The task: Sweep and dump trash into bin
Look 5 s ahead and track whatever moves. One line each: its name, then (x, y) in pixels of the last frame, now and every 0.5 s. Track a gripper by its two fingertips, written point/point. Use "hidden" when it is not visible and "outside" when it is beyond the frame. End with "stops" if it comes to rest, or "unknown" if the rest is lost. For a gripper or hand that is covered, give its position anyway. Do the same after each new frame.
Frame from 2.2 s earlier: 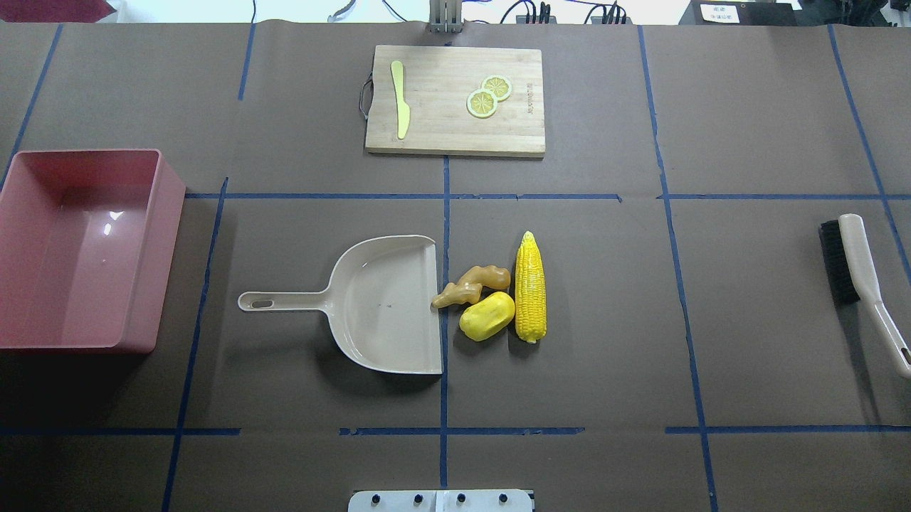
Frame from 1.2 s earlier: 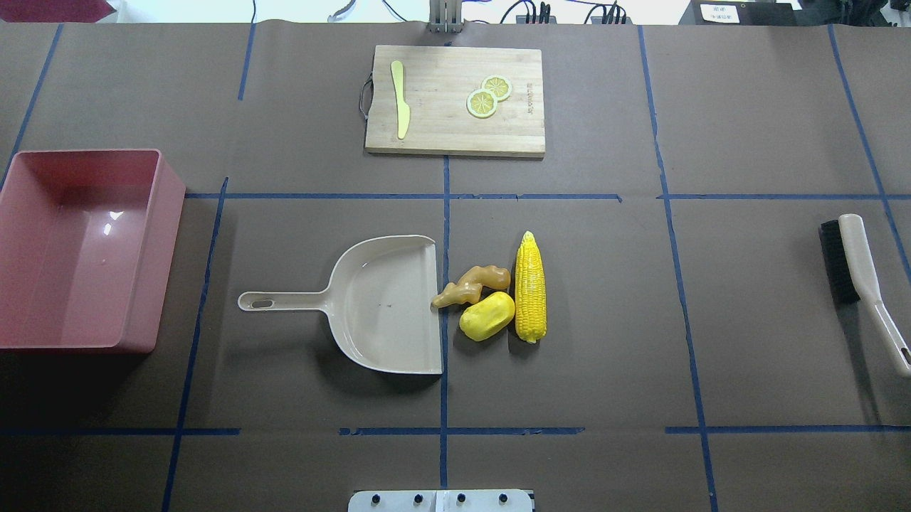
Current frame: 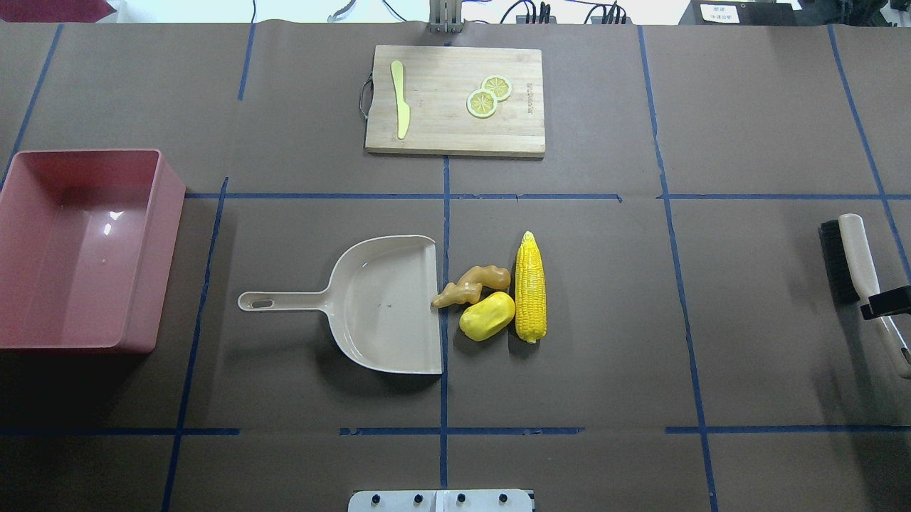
white brush with black bristles: (860, 283) (858, 283) (850, 280) (823, 257) (794, 231) stops
robot's left gripper: outside outside outside outside outside (99, 131)/(112, 183) (256, 213)/(254, 268) (300, 257)/(297, 313) (306, 283)/(302, 338) (304, 296)/(300, 347) (311, 308)/(309, 353)
robot's right gripper: (856, 322)/(907, 320) (852, 329)/(888, 328) (856, 327)/(872, 327) (829, 308)/(844, 307) (795, 280)/(810, 279) stops

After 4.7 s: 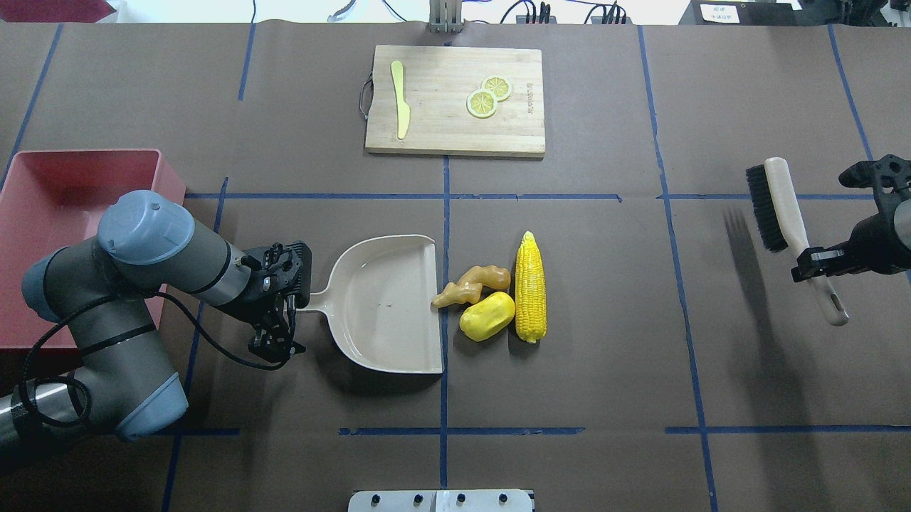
white brush with black bristles: (790, 228) (791, 229) (793, 229) (793, 229) (792, 229) (783, 231) (775, 234) (732, 244) (671, 267) (594, 305) (548, 315)
beige dustpan: (372, 304) (369, 306) (378, 297) (376, 289) (364, 284) (364, 292) (364, 300) (366, 300) stops
robot's left gripper: (307, 303)/(303, 352) (318, 313)/(317, 345) (330, 297)/(330, 315) (326, 290)/(327, 309) (314, 284)/(314, 303) (305, 296)/(303, 315) (311, 297)/(309, 315) (314, 296)/(313, 314) stops
robot's right gripper: (791, 276)/(806, 276) (793, 277)/(808, 276) (793, 277)/(808, 276) (794, 277)/(808, 277) (794, 278)/(809, 277) (794, 278)/(809, 277) (787, 279)/(802, 278) (734, 294)/(749, 294) (656, 322)/(671, 323) (588, 359)/(603, 361) (540, 365)/(555, 366)

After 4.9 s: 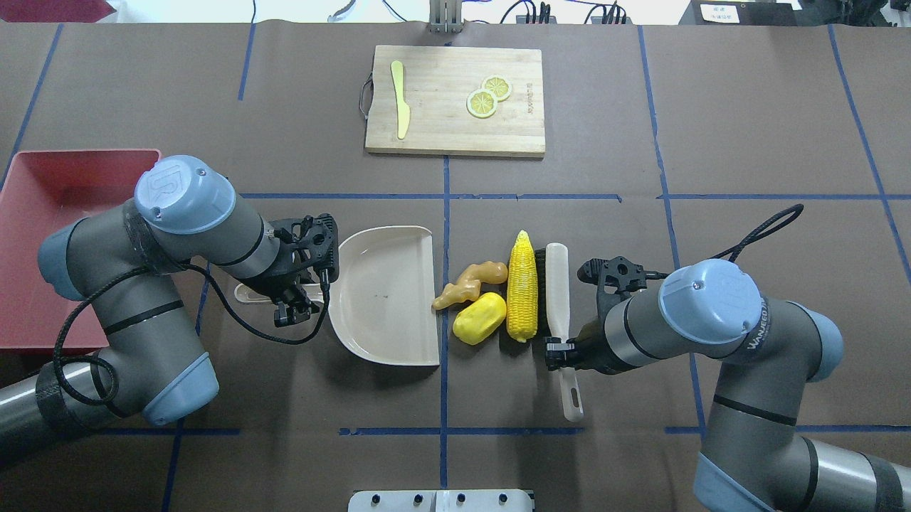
white brush with black bristles: (557, 314) (523, 315) (487, 309) (464, 313) (446, 319) (430, 326) (437, 329) (452, 335) (469, 334) (489, 326) (508, 317)
beige dustpan: (370, 294) (372, 294) (373, 293) (373, 293) (373, 293) (373, 293) (374, 292) (375, 291) (377, 284) (379, 272) (382, 260)
ginger root: (470, 284) (448, 275) (441, 252) (403, 260) (384, 264) (376, 265) (376, 264) (378, 262) (379, 256) (381, 245) (383, 235)
yellow potato: (480, 319) (452, 319) (417, 322) (396, 327) (380, 327) (366, 324) (367, 324) (369, 322) (373, 316) (379, 305) (384, 294)
yellow corn cob: (522, 289) (492, 287) (456, 279) (433, 279) (419, 278) (408, 276) (410, 276) (413, 275) (416, 267) (420, 252) (424, 238)
robot's left gripper: (317, 294)/(317, 313) (318, 294)/(319, 313) (319, 295)/(320, 313) (319, 295)/(320, 313) (319, 295)/(319, 313) (319, 295)/(319, 313) (319, 295)/(319, 313) (320, 295)/(321, 313) (320, 294)/(322, 312) (323, 290)/(325, 308) (328, 275)/(332, 293)
robot's right gripper: (550, 364)/(565, 366) (517, 364)/(532, 365) (477, 358)/(492, 359) (450, 362)/(466, 362) (430, 371)/(446, 371) (419, 380)/(435, 379) (426, 386)/(442, 385) (442, 391)/(459, 390) (454, 392)/(470, 391) (474, 389)/(491, 389) (503, 369)/(520, 367)

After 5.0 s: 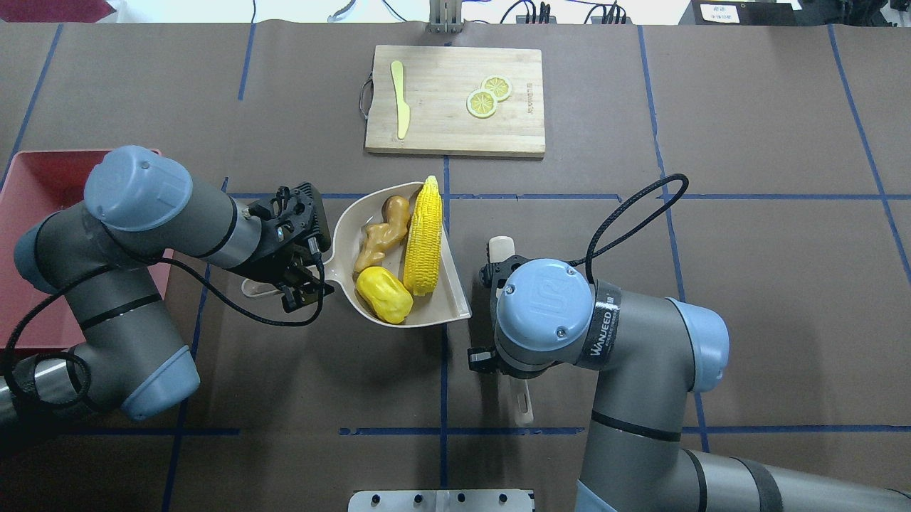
white brush with black bristles: (508, 317) (515, 312) (521, 308) (528, 303) stops
beige dustpan: (382, 260) (306, 214) (230, 167) (155, 121) (73, 110) (36, 129) (11, 150) (9, 157) stops
ginger root: (383, 235) (308, 190) (234, 146) (159, 102) (80, 88) (43, 105) (24, 131) (57, 173) (89, 215) (124, 208) (122, 212)
yellow potato: (384, 294) (308, 251) (232, 207) (156, 163) (73, 148) (31, 165) (3, 188) (12, 214) (21, 240) (98, 270) (101, 270)
yellow corn cob: (424, 238) (350, 191) (275, 145) (200, 99) (122, 91) (83, 115) (63, 145) (101, 186) (139, 227) (140, 234) (139, 235)
robot's left gripper: (328, 275)/(332, 293) (279, 241)/(283, 259) (197, 208)/(200, 225) (104, 154)/(106, 172) (16, 133)/(18, 151) outside outside outside outside outside outside
robot's right gripper: (503, 369)/(520, 367) (516, 355)/(532, 353) (522, 353)/(539, 351) (525, 353)/(542, 351) stops

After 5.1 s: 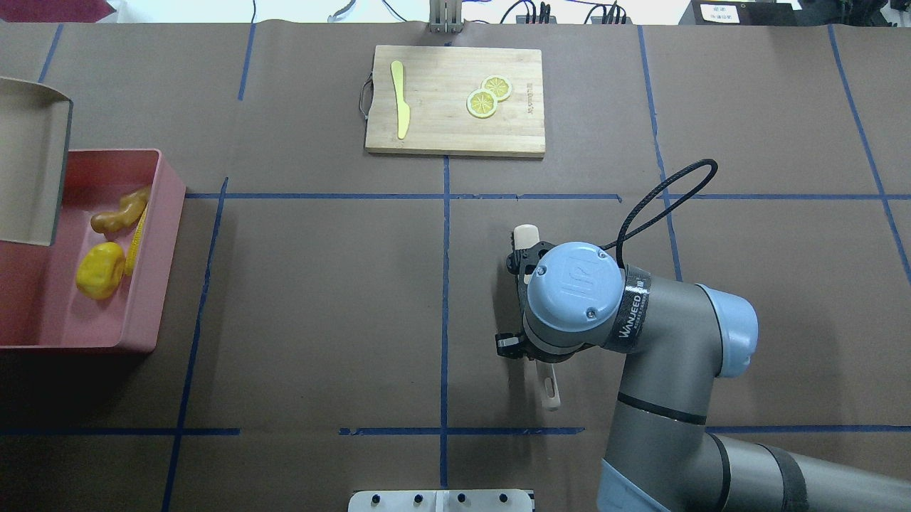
beige dustpan: (11, 161) (94, 186) (176, 212) (260, 245) (314, 282) (349, 291) (373, 295) stops
robot's left gripper: outside outside (100, 172)/(97, 192) (200, 239)/(197, 258) (275, 281)/(273, 300) (311, 290)/(310, 309) (326, 290)/(325, 310) (325, 279)/(323, 318) (312, 263)/(312, 316) (270, 235)/(285, 286) (146, 176)/(183, 215)

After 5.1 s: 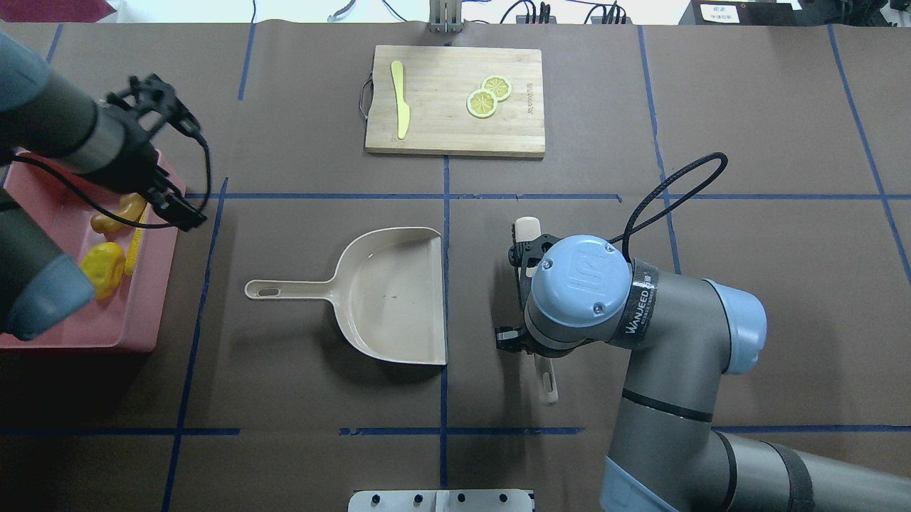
white brush with black bristles: (532, 297) (534, 296) (534, 294) (534, 289) (552, 262) (596, 240) (778, 240) (842, 260) (855, 282) stops
robot's left gripper: (94, 162)/(136, 198) outside outside outside outside outside outside outside outside stops
robot's right gripper: (529, 347)/(546, 346) (530, 346)/(547, 345) (530, 345)/(547, 343) (529, 340)/(546, 339) (546, 314)/(563, 313) (637, 285)/(654, 284) (779, 288)/(796, 287) (852, 320)/(869, 318) (859, 333)/(875, 332) (856, 333)/(874, 331) (861, 304)/(910, 302)

